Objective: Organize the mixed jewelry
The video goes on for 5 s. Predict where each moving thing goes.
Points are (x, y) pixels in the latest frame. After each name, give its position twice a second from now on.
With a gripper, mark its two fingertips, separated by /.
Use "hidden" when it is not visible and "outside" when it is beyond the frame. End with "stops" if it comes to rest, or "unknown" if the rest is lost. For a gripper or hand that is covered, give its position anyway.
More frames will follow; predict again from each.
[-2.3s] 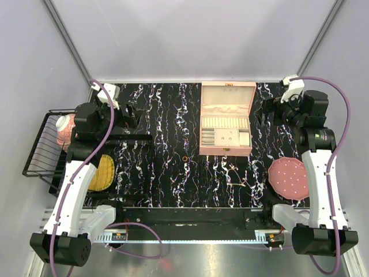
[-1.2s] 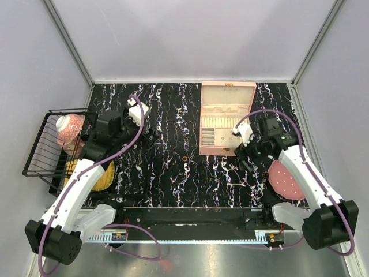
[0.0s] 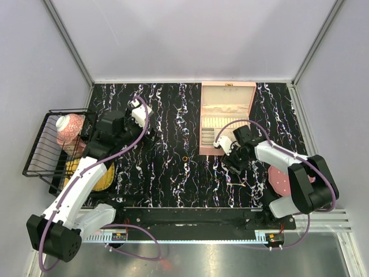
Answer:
thin chain necklace: (236, 177) (236, 176) (236, 176) (236, 176) (236, 176) (236, 176) (236, 176) (236, 176) (235, 172) (233, 163) (228, 145)
robot's left gripper: (144, 124)/(160, 137) (144, 125)/(159, 138) (144, 126)/(159, 139) (152, 129)/(165, 143) (168, 133)/(179, 148) (169, 130)/(180, 146) (169, 131)/(180, 146) (168, 131)/(180, 147) (168, 131)/(180, 147) (173, 134)/(184, 150) (196, 125)/(206, 142)
robot's right gripper: (232, 172)/(236, 163) (231, 169)/(233, 165) (231, 167)/(232, 166) (235, 163)/(235, 163) (235, 155)/(236, 154) (237, 171)/(240, 165) (235, 171)/(239, 164) (236, 169)/(237, 167) (238, 167)/(238, 167) (234, 153)/(234, 153) (230, 135)/(230, 135)

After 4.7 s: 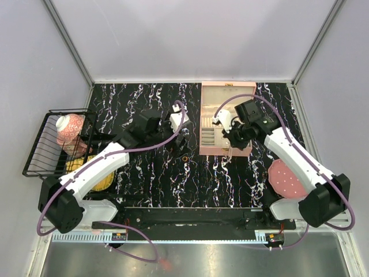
thin chain necklace: (229, 154) (228, 139) (226, 131) (225, 128) (225, 130) (225, 129) (225, 128) (225, 129) (226, 131) (227, 128) (225, 117)
robot's left gripper: (182, 133)/(191, 150) (202, 124)/(211, 141) (210, 120)/(220, 136) (217, 121)/(225, 135) (219, 125)/(225, 136) (221, 126)/(225, 134) (221, 128)/(225, 135) (223, 130)/(225, 134) (224, 133)/(224, 133) (224, 132)/(224, 132) (220, 111)/(220, 111)
robot's right gripper: (232, 145)/(232, 145) (230, 130)/(230, 130) (228, 123)/(228, 123) (228, 122)/(228, 122) (228, 122)/(228, 122) (228, 123)/(228, 123) (229, 123)/(229, 123) (229, 124)/(229, 124) (231, 125)/(231, 125) (234, 124)/(234, 124) (237, 113)/(237, 113)

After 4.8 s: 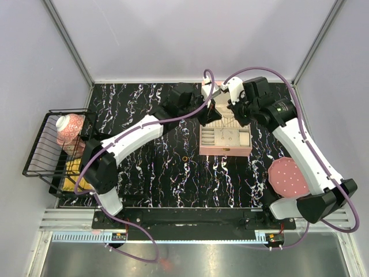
thin chain necklace: (226, 120) (223, 111) (224, 106) (225, 103) (226, 101) (226, 100) (227, 100) (227, 100) (227, 100) (225, 101) (225, 103)
robot's left gripper: (222, 117)/(222, 117) (220, 105)/(220, 105) (220, 97)/(220, 97) (224, 95)/(224, 95) (223, 91)/(223, 91) (221, 90)/(221, 90) (222, 90)/(222, 90) (221, 90)/(221, 90) (221, 90)/(221, 90) (221, 89)/(222, 90) (220, 89)/(223, 92)
robot's right gripper: (236, 117)/(236, 117) (237, 107)/(237, 107) (240, 101)/(240, 101) (242, 99)/(242, 99) (242, 92)/(242, 92) (241, 91)/(241, 91) (242, 89)/(242, 89) (242, 89)/(242, 89) (242, 90)/(242, 90) (241, 92)/(243, 92) (240, 95)/(244, 93)

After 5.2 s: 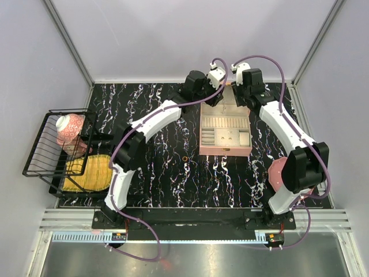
robot's left gripper: (216, 91)/(222, 97) (204, 101)/(213, 110) (186, 116)/(196, 129) (176, 118)/(187, 130) (174, 116)/(185, 127) (173, 115)/(185, 126) (178, 114)/(189, 126) (197, 106)/(203, 122) (208, 95)/(211, 112) (210, 95)/(212, 111) (209, 102)/(212, 116)
robot's right gripper: (239, 99)/(245, 97) (236, 109)/(245, 106) (235, 114)/(243, 110) (222, 116)/(228, 112) (221, 109)/(228, 106) (224, 107)/(227, 106) (225, 106)/(225, 106) (230, 96)/(230, 96) (230, 98)/(230, 98) (231, 101)/(231, 101) (233, 103)/(233, 103)

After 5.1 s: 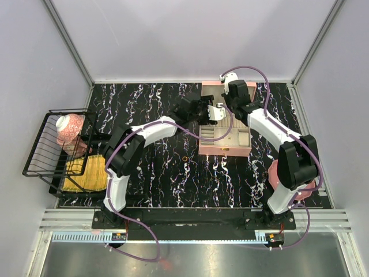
robot's left gripper: (209, 101)/(212, 115) (210, 98)/(212, 112) (210, 101)/(212, 113) (210, 102)/(212, 114) (210, 102)/(212, 113) (209, 98)/(212, 110) (209, 96)/(212, 108) (209, 96)/(212, 108) (209, 96)/(212, 108) stops
robot's right gripper: (233, 103)/(233, 103) (236, 103)/(236, 103) (235, 103)/(235, 103) (234, 103)/(234, 103) (235, 104)/(235, 104) (234, 103)/(234, 103) (234, 101)/(234, 101) (231, 96)/(231, 96) (230, 101)/(230, 101) (230, 101)/(230, 101) (232, 98)/(232, 98)

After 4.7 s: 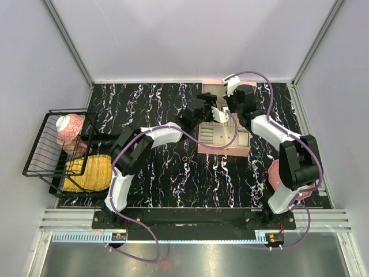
robot's left gripper: (209, 93)/(212, 107) (209, 93)/(212, 106) (210, 95)/(212, 106) (211, 100)/(212, 107) (211, 104)/(211, 104) stops

